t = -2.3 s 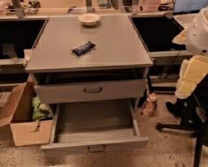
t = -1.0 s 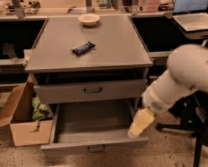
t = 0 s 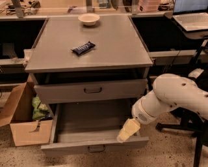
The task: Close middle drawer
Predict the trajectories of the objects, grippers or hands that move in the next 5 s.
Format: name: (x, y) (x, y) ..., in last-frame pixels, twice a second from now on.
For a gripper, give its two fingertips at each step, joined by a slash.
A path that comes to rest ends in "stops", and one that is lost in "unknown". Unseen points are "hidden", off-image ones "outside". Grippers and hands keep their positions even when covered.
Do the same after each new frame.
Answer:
gray drawer with black handle: (95, 126) (95, 126) (95, 126) (95, 126) (95, 126) (95, 124) (95, 119) (95, 118) (95, 117) (95, 115) (95, 114)
robot gripper: (120, 140)/(122, 128) (115, 147)/(120, 137) (115, 150)/(121, 141) (119, 149)/(123, 145) (121, 150)/(124, 146) (121, 148)/(124, 145) (119, 141)/(121, 138) (118, 139)/(120, 137) (116, 137)/(119, 135) (116, 133)/(118, 131) (112, 132)/(115, 130)

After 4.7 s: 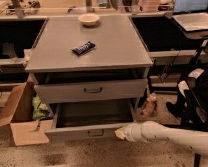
gray drawer with black handle: (95, 114) (95, 113) (95, 111) (95, 109) (95, 109) (94, 108) (94, 107) (94, 104) (94, 103) stops
robot gripper: (115, 132)/(118, 130) (112, 131)/(115, 129) (110, 129)/(112, 126) (107, 126)/(110, 124) (108, 125)/(111, 123) (110, 123)/(113, 121) (115, 120)/(118, 117) (116, 118)/(118, 116) (117, 117)/(118, 115) stops

